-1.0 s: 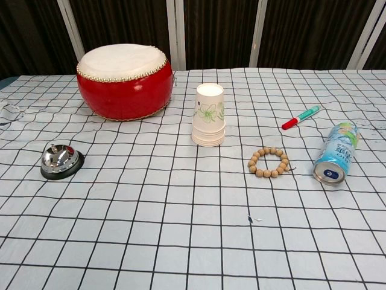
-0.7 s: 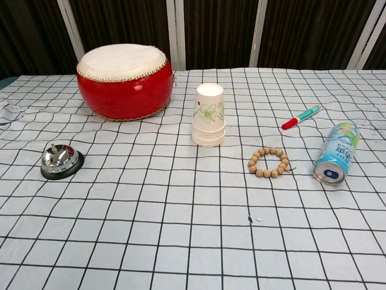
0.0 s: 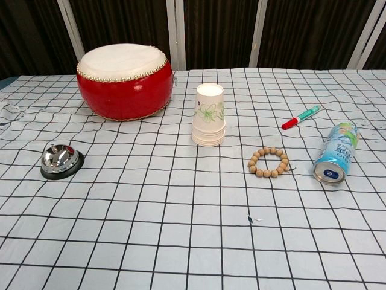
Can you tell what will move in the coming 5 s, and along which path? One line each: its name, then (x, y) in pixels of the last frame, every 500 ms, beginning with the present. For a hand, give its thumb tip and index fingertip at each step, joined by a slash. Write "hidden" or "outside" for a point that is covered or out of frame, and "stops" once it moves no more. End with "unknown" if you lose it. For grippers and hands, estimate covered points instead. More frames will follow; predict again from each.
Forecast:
black robot hand: outside (0, 159)/(37, 134) (14, 166)/(54, 139) (14, 168)/(52, 142) (12, 169)/(50, 143) (12, 161)/(49, 135) (12, 159)/(50, 133) (16, 163)/(54, 138) (16, 167)/(54, 142) (19, 170)/(57, 145) (19, 161)/(55, 134)

